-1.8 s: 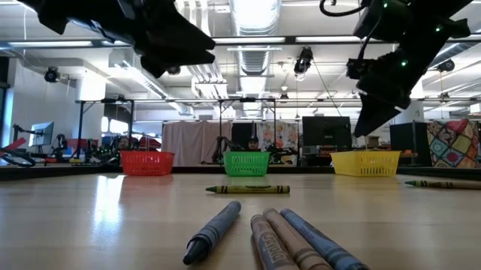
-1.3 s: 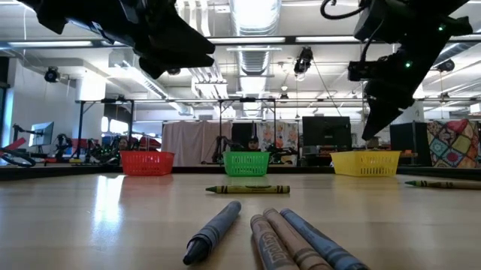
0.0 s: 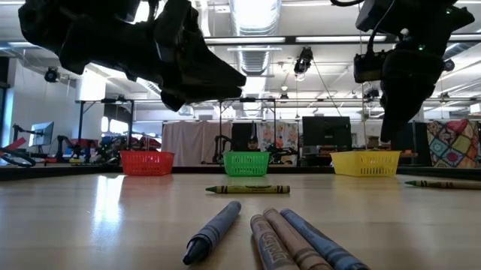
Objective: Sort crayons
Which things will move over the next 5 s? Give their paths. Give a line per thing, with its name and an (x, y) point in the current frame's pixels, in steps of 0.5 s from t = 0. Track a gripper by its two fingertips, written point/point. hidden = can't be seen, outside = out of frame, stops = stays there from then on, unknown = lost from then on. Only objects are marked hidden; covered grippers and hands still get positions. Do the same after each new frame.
robot's left gripper: (241, 92)/(245, 83) (237, 83)/(240, 73) (224, 76)/(226, 63) (217, 70)/(217, 55) (216, 71)/(216, 56) (216, 72)/(216, 58) (216, 73)/(217, 59) (216, 74)/(216, 60) (216, 75)/(216, 61) (214, 85)/(215, 71) (214, 86)/(214, 73)
robot's right gripper: (383, 137)/(383, 141) (389, 141)/(389, 142) (376, 133)/(377, 136) (363, 109)/(363, 110) (389, 114)/(386, 118) (397, 158)/(396, 156) (371, 84)/(371, 88) (374, 112)/(374, 112) (379, 115)/(379, 116) (387, 126)/(387, 128) (389, 131)/(387, 132)

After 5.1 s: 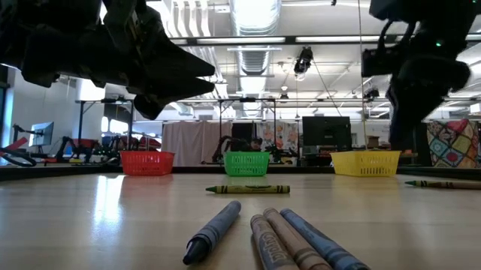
robot's left gripper: (214, 87)/(214, 73) (214, 87)/(215, 74) (214, 87)/(215, 74) (214, 87)/(215, 74) (214, 87)/(215, 73) (212, 102)/(215, 92) (213, 98)/(217, 88) (214, 97)/(216, 89) (215, 93)/(217, 85) (215, 86)/(217, 77) (214, 90)/(216, 83)
robot's right gripper: (393, 142)/(393, 142) (370, 116)/(368, 116) (371, 118)/(370, 119) (381, 140)/(380, 138) (360, 81)/(362, 85) (369, 111)/(370, 111) (370, 84)/(370, 85) (368, 53)/(367, 54) (369, 45)/(366, 51) (356, 49)/(355, 58) (424, 125)/(427, 127)

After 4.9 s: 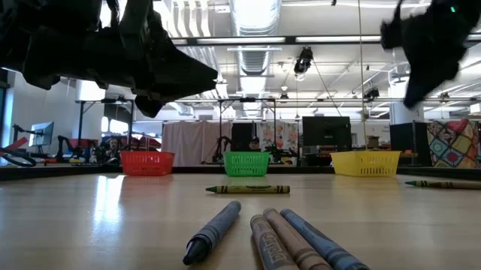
green crayon with yellowish wrapper: (445, 184) (445, 184) (445, 184) (431, 166) (412, 141) (403, 138) (366, 122) (348, 119) (334, 117) hidden hidden
robot's left gripper: (215, 84)/(217, 77) (213, 103)/(213, 97) (211, 108)/(211, 101) (210, 112)/(210, 105) (208, 119)/(209, 113) (208, 123)/(209, 117) (208, 116)/(209, 110) (183, 99)/(183, 92) (174, 119)/(174, 113) (174, 120)/(174, 113) (171, 123)/(171, 116)
robot's right gripper: (406, 102)/(409, 107) (429, 170)/(430, 168) (428, 192)/(429, 189) (412, 166)/(412, 166) (390, 137)/(390, 137) (386, 138)/(386, 138) (347, 118)/(347, 118) (326, 109)/(326, 109) (326, 117)/(326, 117) (321, 124)/(322, 124) (349, 135)/(352, 134)

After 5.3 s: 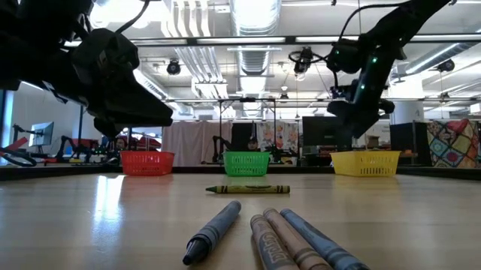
green crayon with yellowish wrapper: (248, 190) (248, 190) (248, 190) (248, 190) (248, 190) (247, 189) (247, 188) (239, 147) hidden hidden hidden
robot's left gripper: (171, 122)/(172, 115) (171, 123)/(171, 116) (188, 94)/(187, 88) (218, 101)/(219, 96) (221, 111)/(223, 103) (238, 181)/(244, 183) (235, 205)/(235, 205) (240, 135)/(240, 135) (241, 134)/(247, 132) (240, 113)/(249, 108) (215, 120)/(222, 115)
robot's right gripper: (346, 139)/(355, 137) (335, 108)/(342, 112) (352, 42)/(353, 59) (446, 68)/(442, 80) (448, 125)/(451, 137) (448, 174)/(448, 175) (419, 160)/(420, 161) (405, 164)/(409, 163) (416, 151)/(421, 153) outside outside

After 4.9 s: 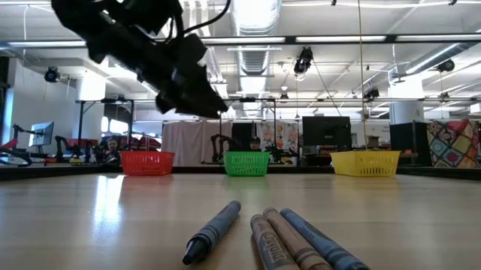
dark olive crayon: hidden hidden hidden hidden hidden (372, 93) (322, 64) (303, 85) (307, 92) (302, 82) (275, 67)
robot's left gripper: (220, 116)/(227, 110) (211, 126)/(218, 121) (218, 116)/(225, 111) (213, 101)/(220, 97) (211, 99)/(218, 94) (248, 91)/(251, 80) (251, 87)/(254, 77) (252, 79)/(253, 69) (238, 65)/(237, 56) (223, 56)/(221, 45) (244, 71)/(243, 60)
robot's right gripper: outside outside outside outside outside (353, 78)/(353, 78) (316, 68)/(316, 69) (294, 84)/(294, 84) (296, 85)/(296, 85) (303, 76)/(303, 77) (265, 63)/(265, 63)

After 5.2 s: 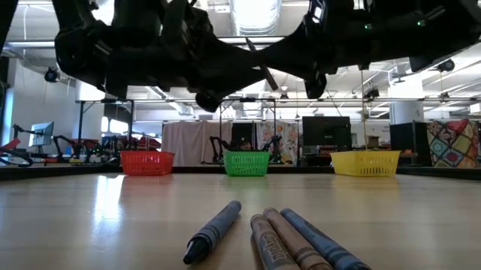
robot's left gripper: (264, 73)/(262, 60) (270, 59)/(268, 47) (275, 64)/(275, 63) (251, 126)/(251, 126) (247, 152)/(255, 149) (255, 109)/(261, 102) (222, 57)/(215, 43) (220, 47)/(214, 31) (241, 72)/(237, 58) (227, 66)/(224, 54) (228, 73)/(225, 62)
robot's right gripper: (257, 61)/(257, 62) (256, 43)/(256, 43) (257, 39)/(257, 41) (284, 64)/(290, 70) (299, 96)/(306, 99) (376, 109)/(379, 111) (435, 93)/(435, 98) outside outside outside outside

